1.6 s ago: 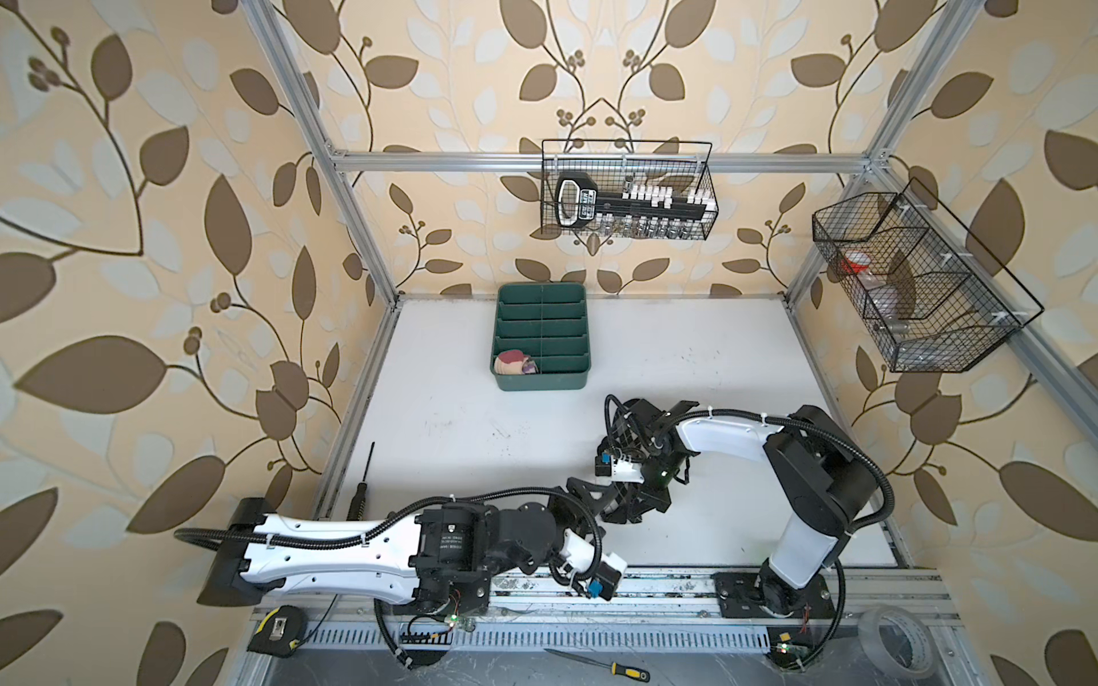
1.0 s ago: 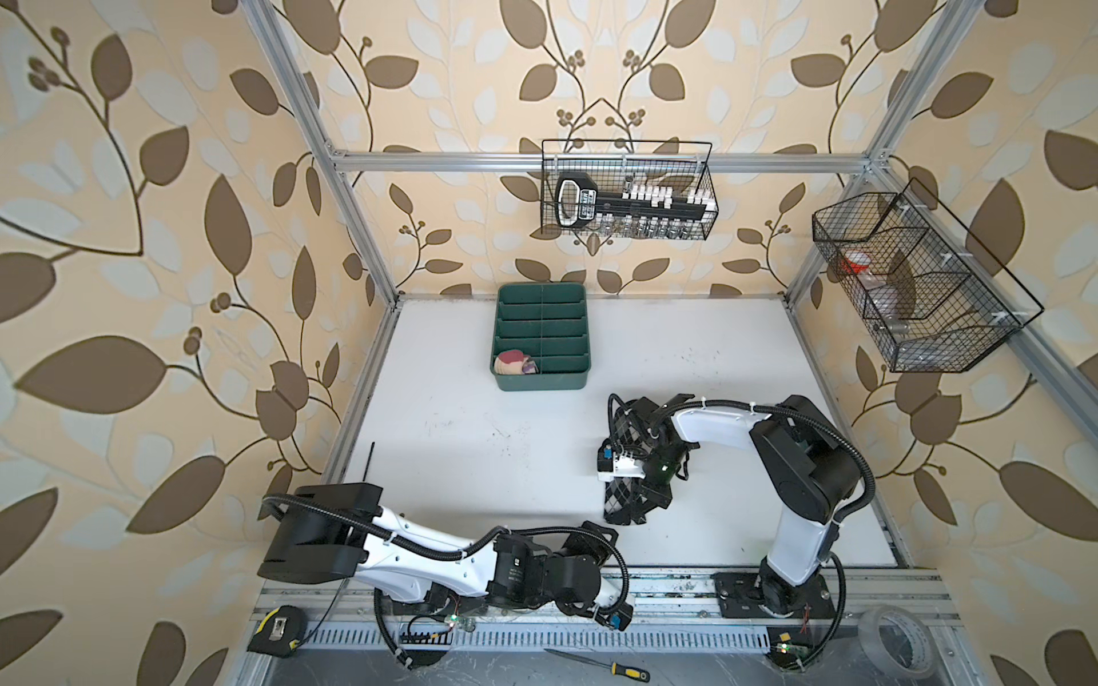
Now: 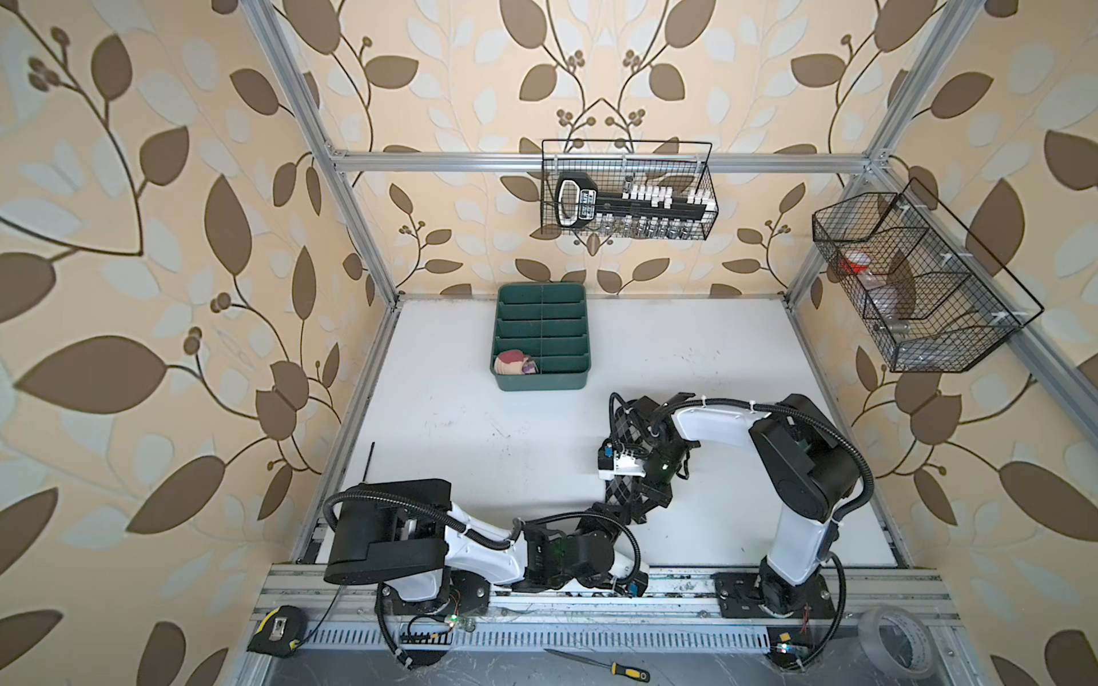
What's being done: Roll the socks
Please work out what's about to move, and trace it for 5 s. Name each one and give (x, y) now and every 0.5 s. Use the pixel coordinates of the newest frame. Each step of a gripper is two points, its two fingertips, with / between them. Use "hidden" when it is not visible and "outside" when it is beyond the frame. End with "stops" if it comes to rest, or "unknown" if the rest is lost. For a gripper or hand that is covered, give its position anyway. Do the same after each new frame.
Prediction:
robot's left gripper: (623, 510)/(611, 533) (632, 517)/(624, 534) (628, 502)/(623, 520) (625, 494)/(620, 518) (620, 495)/(617, 507) (614, 499)/(613, 502) (613, 507)/(612, 511) (613, 523)/(613, 528) (616, 514)/(617, 519) (620, 518)/(622, 522) (621, 521)/(625, 524)
robot's right gripper: (633, 516)/(633, 515) (634, 515)/(634, 514) (633, 510)/(633, 509) (633, 508)/(633, 507) (635, 505)/(635, 504) (635, 507)/(635, 503) (641, 498)/(640, 475) (683, 427)/(701, 398) (699, 459)/(709, 430) (667, 531)/(654, 504) (651, 534)/(638, 507)

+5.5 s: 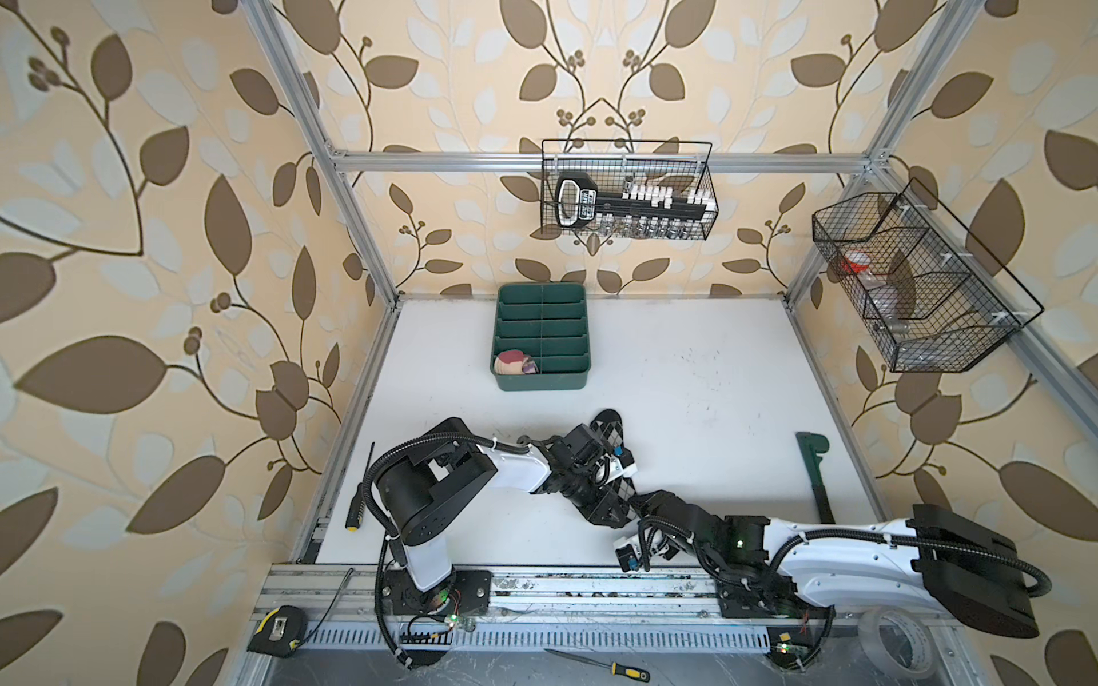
black and grey argyle socks: (614, 465) (606, 466) (596, 474) (585, 478) stops
robot's left gripper: (621, 521)/(624, 525) (617, 518)/(624, 525) (580, 420)/(606, 459) (536, 412)/(554, 469) (541, 463)/(538, 520) (569, 523)/(549, 555) (574, 516)/(557, 544) (574, 511)/(561, 535) (578, 506)/(569, 528) (576, 516)/(575, 521) (577, 519)/(575, 525)
robot's right gripper: (639, 521)/(631, 499) (631, 507)/(630, 503) (629, 524)/(628, 521) (601, 529)/(600, 525) (588, 527)/(589, 524) (589, 525)/(589, 523) (589, 527)/(589, 524) (592, 529)/(592, 527) (593, 530)/(593, 528) (595, 531)/(595, 528) (607, 531)/(607, 497)

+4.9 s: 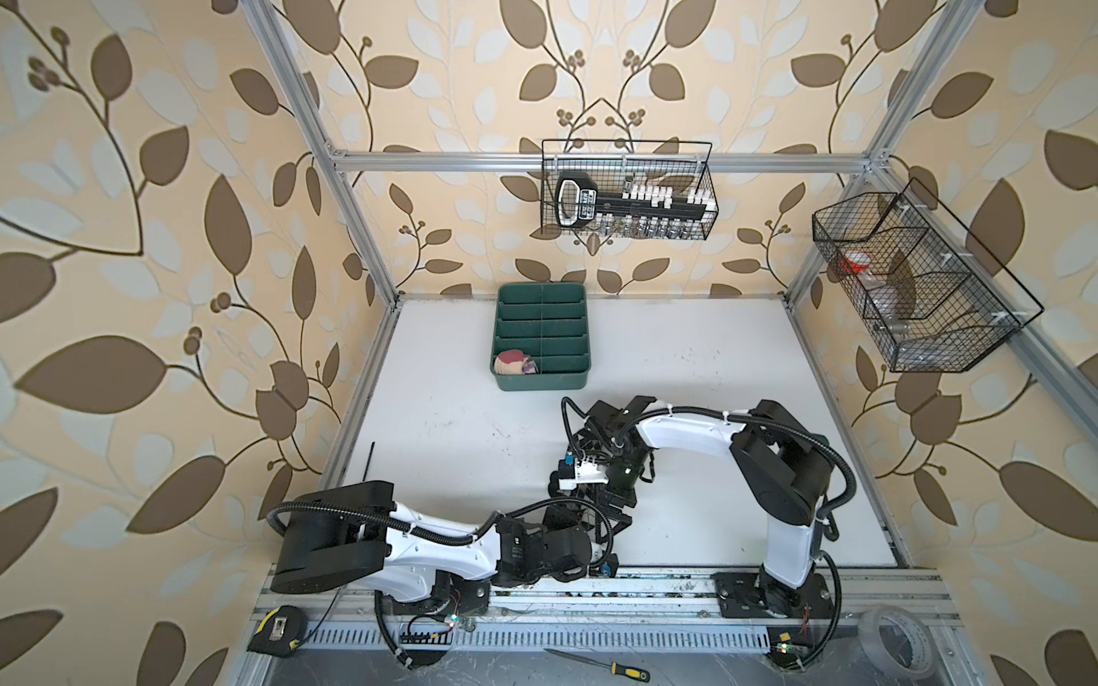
black and grey argyle socks: (583, 480) (583, 480) (593, 487) (605, 497) (614, 501) (619, 502) (616, 502) (616, 502) (616, 502) (610, 501) (604, 499)
robot's left gripper: (577, 518)/(575, 523) (582, 523)/(581, 528) (604, 533)/(604, 539) (619, 550)/(620, 556) (622, 549)/(624, 555) (620, 544)/(622, 547) (617, 540)/(620, 542) (617, 539)/(620, 542) (617, 539)/(620, 542) (617, 538)/(620, 541) (591, 497)/(615, 518)
robot's right gripper: (599, 540)/(598, 510) (656, 450)/(678, 407) (682, 440)/(718, 404) (679, 447)/(712, 408) (681, 462)/(709, 418) (679, 512)/(684, 460) (658, 544)/(646, 507) (643, 553)/(629, 521) (636, 546)/(625, 521) (631, 534)/(624, 521) (628, 537)/(625, 532)

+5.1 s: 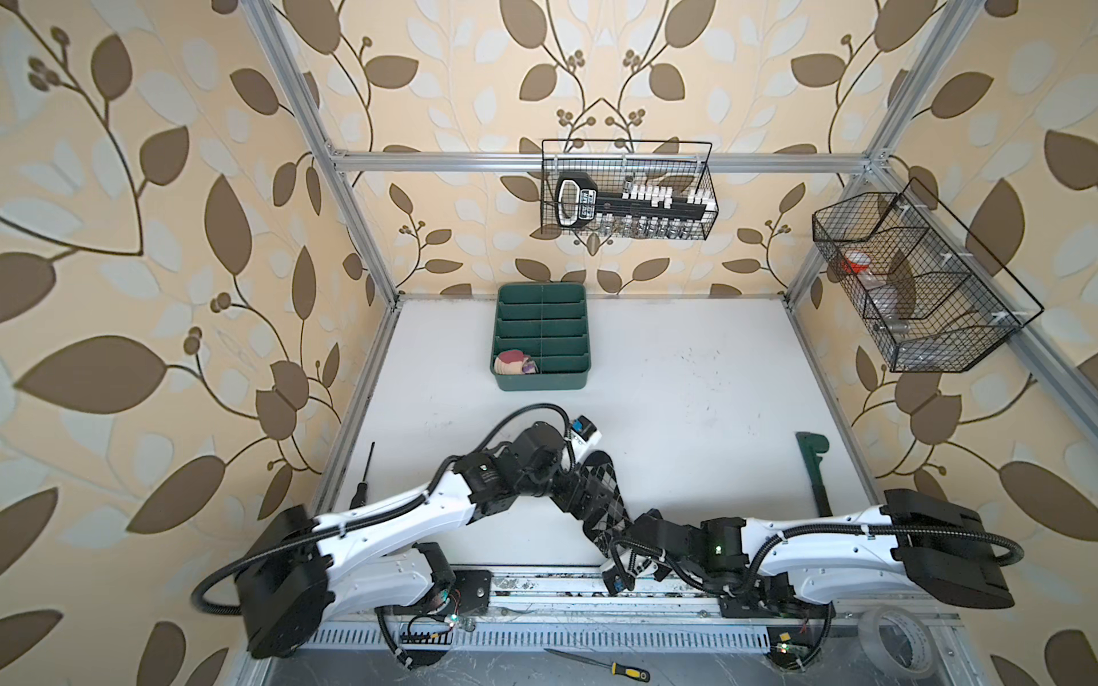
black and grey argyle socks: (602, 499) (594, 492) (592, 480) (592, 480) (592, 480) (593, 480) (595, 481) (605, 482) (626, 482) stops
robot's left gripper: (580, 466)/(610, 493) (535, 413)/(558, 468) (544, 461)/(542, 519) (570, 518)/(551, 551) (578, 511)/(566, 533) (578, 506)/(571, 522) (579, 509)/(577, 515) (583, 523)/(581, 530) (606, 520)/(605, 526) (623, 511)/(626, 516) (621, 506)/(624, 509)
robot's right gripper: (628, 539)/(625, 534) (609, 529)/(607, 524) (599, 518)/(599, 514) (592, 520)/(593, 517) (593, 521)/(594, 518) (595, 523)/(595, 520) (596, 524)/(597, 521) (621, 473)/(628, 452) (693, 398)/(722, 371) (687, 461)/(702, 426) (668, 532)/(657, 502)

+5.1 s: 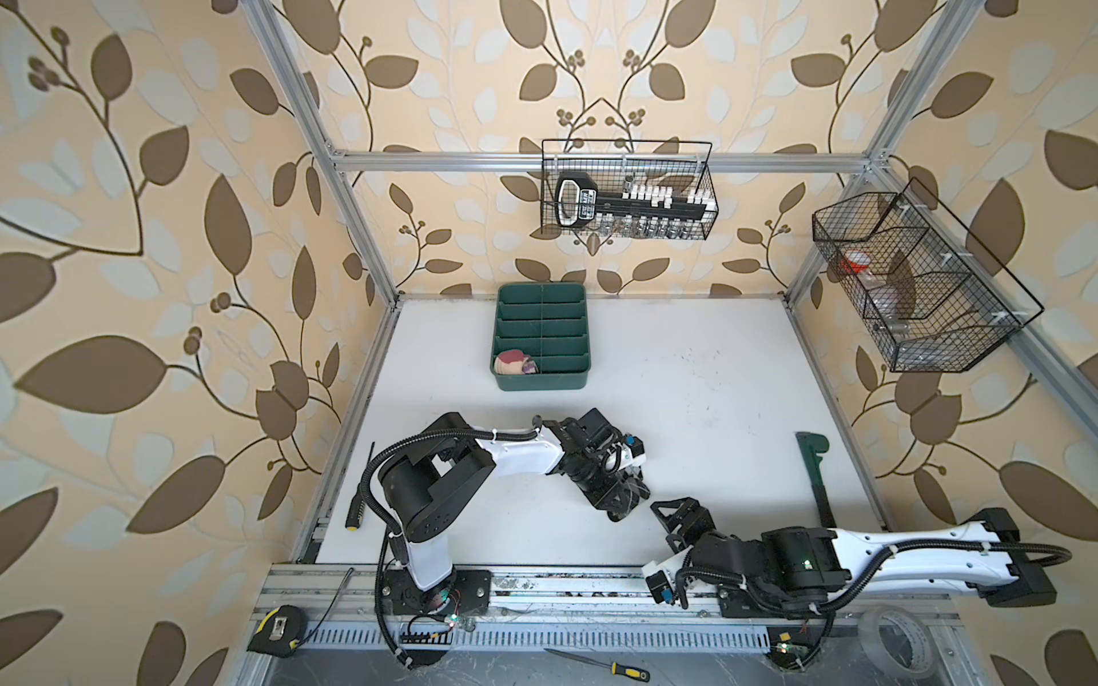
black and grey argyle socks: (630, 478) (628, 478) (628, 478) (626, 478) (628, 481) (634, 485) (633, 485) (633, 485) (627, 485) (614, 487) (607, 493)
robot's left gripper: (621, 505)/(624, 509) (622, 506)/(625, 509) (622, 507)/(625, 511) (622, 507)/(625, 511) (607, 488)/(620, 502) (597, 447)/(618, 462) (605, 464)/(628, 478) (621, 463)/(629, 466) (606, 468)/(608, 469) (596, 461)/(598, 462) (592, 461)/(598, 464)
robot's right gripper: (668, 536)/(654, 506) (652, 521)/(642, 486) (639, 510)/(631, 479) (636, 501)/(632, 485) (638, 500)/(636, 493) (649, 509)/(647, 503) (646, 509)/(645, 503) (645, 508)/(643, 502) (646, 505)/(645, 500) (637, 515)/(636, 508) (623, 528)/(622, 522)

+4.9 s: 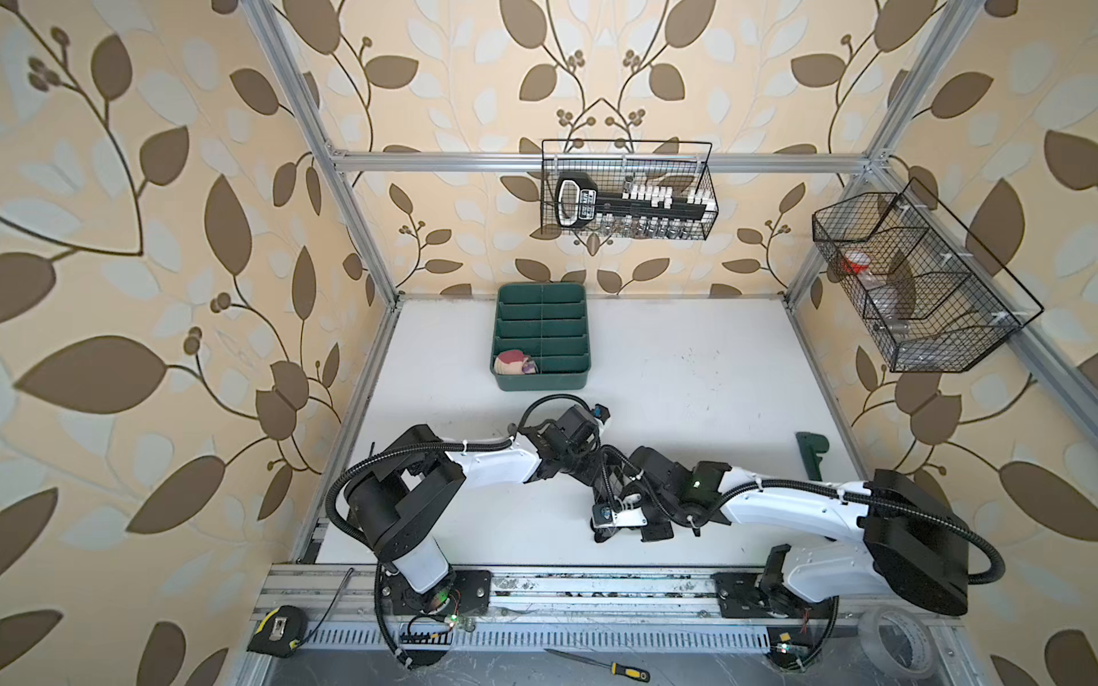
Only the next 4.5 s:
robot's left gripper: (596, 461)/(598, 462) (568, 429)/(593, 440) (535, 356)/(572, 394) (571, 448)/(570, 505) (593, 521)/(577, 558) (590, 512)/(580, 547) (593, 506)/(586, 535) (596, 504)/(593, 524) stops
robot's right gripper: (626, 526)/(624, 520) (617, 532)/(615, 526) (612, 529)/(611, 523) (607, 527)/(607, 522) (607, 525)/(607, 521) (607, 524)/(607, 520) (607, 524)/(607, 520) (608, 523)/(608, 519) (609, 523)/(610, 517) (633, 479)/(642, 455)

